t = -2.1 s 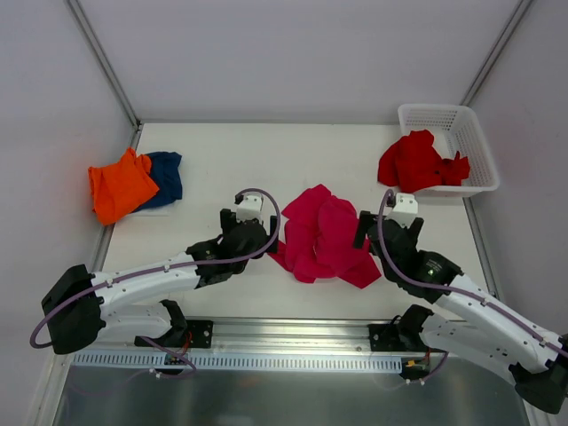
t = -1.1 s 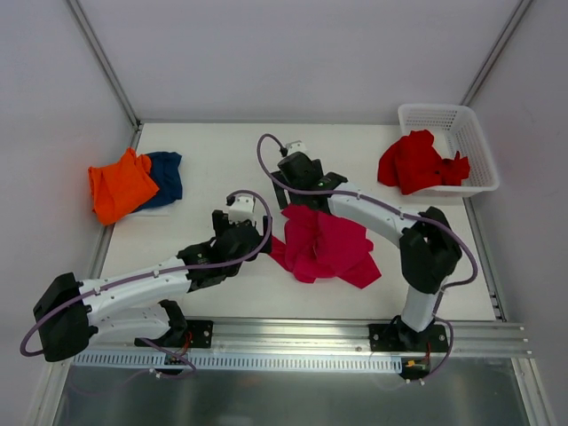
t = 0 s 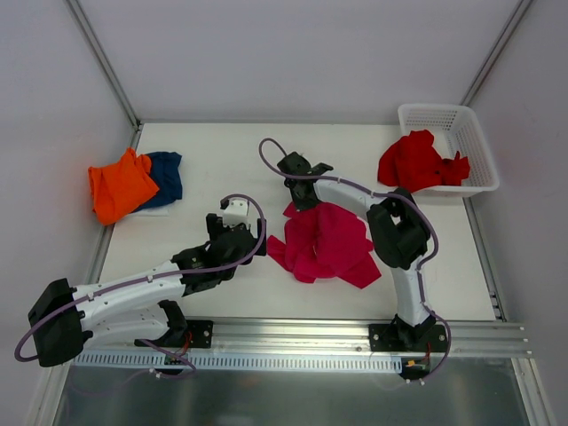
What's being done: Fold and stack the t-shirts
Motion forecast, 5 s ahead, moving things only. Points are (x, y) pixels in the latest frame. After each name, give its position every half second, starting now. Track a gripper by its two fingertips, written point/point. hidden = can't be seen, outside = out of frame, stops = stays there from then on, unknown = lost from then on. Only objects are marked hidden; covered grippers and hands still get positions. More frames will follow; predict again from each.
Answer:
robot's left gripper: (229, 227)/(262, 231) (229, 227)/(262, 231) (233, 228)/(266, 233) (231, 226)/(264, 231) (232, 227)/(264, 232) (231, 228)/(263, 232) (230, 227)/(263, 232) (274, 203)/(306, 214) (286, 212)/(315, 222) (247, 216)/(280, 219) (241, 223)/(273, 225)
robot's right gripper: (306, 208)/(306, 208) (317, 193)/(317, 193) (306, 196)/(325, 190) (292, 208)/(309, 203) (296, 212)/(300, 211) (299, 213)/(299, 213) (324, 181)/(324, 181) (414, 164)/(414, 164) (354, 195)/(381, 192) (324, 203)/(347, 201) (326, 215)/(326, 215)

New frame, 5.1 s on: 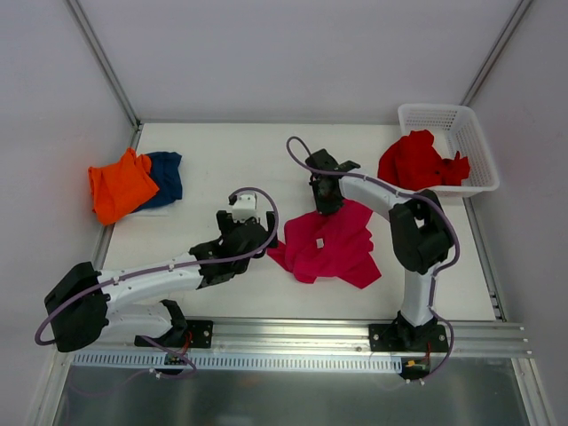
magenta t-shirt: (330, 238) (333, 211) (342, 214) (345, 224) (343, 228) (343, 230) (343, 230) (338, 223) (323, 201) (334, 176) (234, 210)
robot's left gripper: (240, 223)/(273, 225) (241, 226)/(273, 227) (251, 221)/(283, 223) (290, 177)/(319, 180) (300, 173)/(326, 174) (298, 189)/(323, 189) (310, 196)/(319, 195) (303, 195)/(304, 195) (244, 125)/(245, 125) (166, 114)/(167, 113) (118, 138)/(119, 138)
robot's right gripper: (326, 214)/(326, 214) (353, 114)/(353, 114) (415, 139)/(415, 139) (429, 156)/(429, 156) (438, 166)/(438, 166) (428, 173)/(428, 173) (433, 176)/(433, 176) (436, 181)/(436, 181) (431, 172)/(431, 172) (499, 113)/(499, 113) outside

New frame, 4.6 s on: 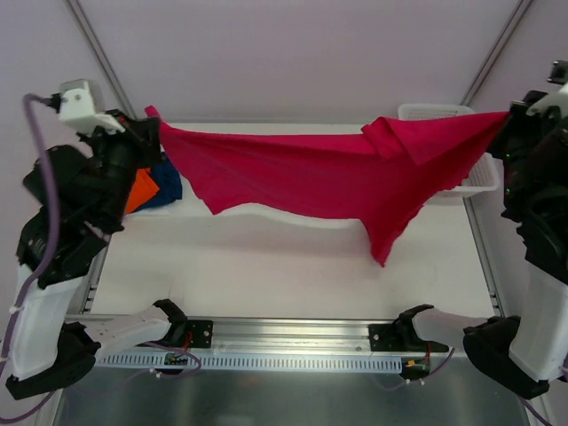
magenta t-shirt: (335, 173) (221, 215) (160, 244) (205, 241) (277, 233) (311, 247) (289, 263) (286, 264) (284, 259) (288, 257) (297, 256)
robot's left gripper: (153, 116)/(154, 116) (128, 140)/(129, 140) (186, 155)/(187, 155) (230, 138)/(231, 138) (367, 151)/(368, 151) (253, 155)/(254, 156) (258, 221)/(259, 222) (248, 223)/(249, 223) (239, 225)/(240, 226) (240, 225)/(241, 226) (236, 223)/(237, 223)
robot's right gripper: (518, 113)/(518, 113) outside (348, 212)/(368, 214) (288, 216)/(304, 216) (308, 209)/(326, 208) (332, 212)/(352, 213) (315, 235)/(335, 234) (293, 266)/(313, 261) (302, 255)/(302, 255) (359, 217)/(363, 217) (363, 232)/(364, 232)

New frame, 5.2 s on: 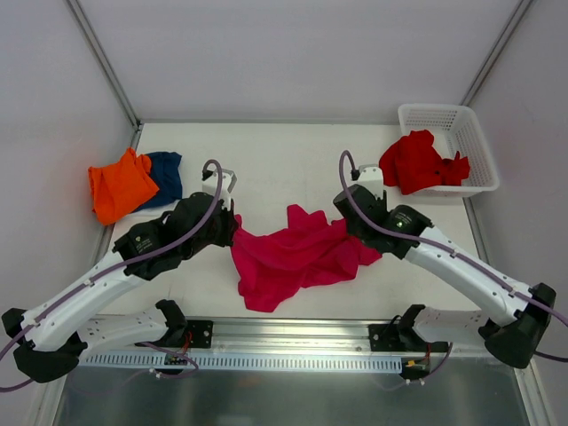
magenta t-shirt: (300, 256) (300, 256) (300, 256) (300, 256) (300, 256) (300, 256) (301, 252) (307, 242) (353, 212) (354, 256) (315, 256)
robot's left gripper: (237, 223)/(238, 223) (232, 227)/(233, 227) (231, 229)/(232, 229) (229, 228)/(230, 228) (230, 229)/(231, 229) (228, 231)/(229, 231) (228, 232)/(229, 232) (225, 219)/(226, 220) (194, 176)/(195, 177) (173, 195)/(173, 196) (218, 167)/(219, 167)
robot's right gripper: (356, 220)/(372, 218) (330, 213)/(344, 210) (332, 218)/(341, 217) (348, 205)/(348, 205) (350, 198)/(370, 195) (337, 219)/(355, 218) (345, 226)/(345, 226) (382, 180)/(382, 180) (475, 159)/(475, 159) (533, 187)/(534, 187) (410, 169)/(410, 169)

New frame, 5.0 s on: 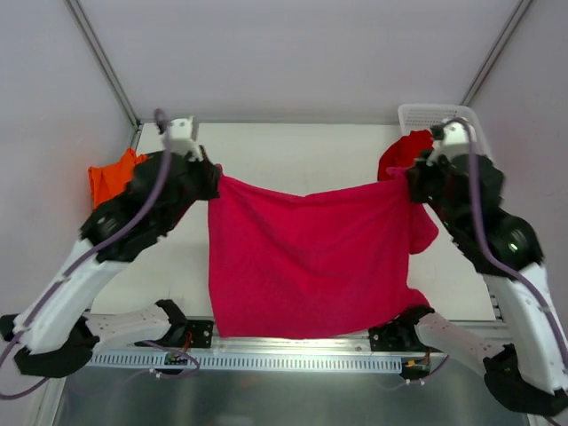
magenta t-shirt: (315, 256) (311, 240) (312, 227) (315, 225) (315, 225) (312, 228) (302, 235) (287, 243) stops
robot's left gripper: (218, 167)/(219, 167) (233, 173)/(234, 173) (223, 147)/(247, 146) (238, 155)/(248, 155) (269, 229)/(269, 229) (263, 242)/(264, 242) (239, 251)/(240, 251) (223, 255)/(228, 255) (236, 198)/(246, 198) (246, 212)/(250, 212) (246, 213)/(249, 213)
robot's right gripper: (409, 169)/(410, 169) (357, 157)/(357, 157) (341, 145)/(368, 141) (356, 148)/(385, 146) (380, 189)/(388, 190) (384, 197)/(393, 198) (383, 197)/(393, 198) (371, 189)/(390, 190) (331, 153)/(348, 155) (316, 166)/(326, 169) (325, 165)/(325, 165)

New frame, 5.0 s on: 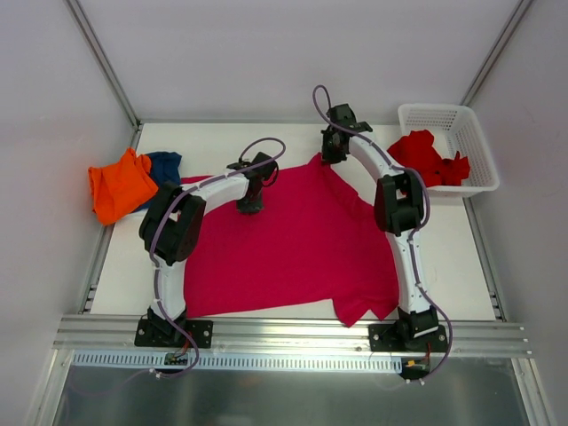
magenta t-shirt: (287, 243) (293, 237) (293, 237) (292, 238) (292, 238) (294, 236) stops
robot's left gripper: (246, 213)/(249, 213) (249, 212)/(251, 212) (249, 213)/(251, 213) (247, 218)/(249, 218) (247, 220)/(248, 220) (247, 220)/(248, 220) (248, 220)/(249, 220) (248, 221)/(249, 221) (240, 207)/(260, 206) (240, 190)/(246, 190) (236, 191)/(247, 189)
robot's right gripper: (326, 163)/(326, 163) (339, 130)/(357, 128) (357, 136)/(375, 135) (347, 180)/(365, 182) (345, 191)/(358, 193) (352, 183)/(352, 183) (359, 149)/(359, 149) (363, 151)/(380, 153) (360, 184)/(374, 186) (349, 219)/(349, 219) (333, 180)/(333, 180)

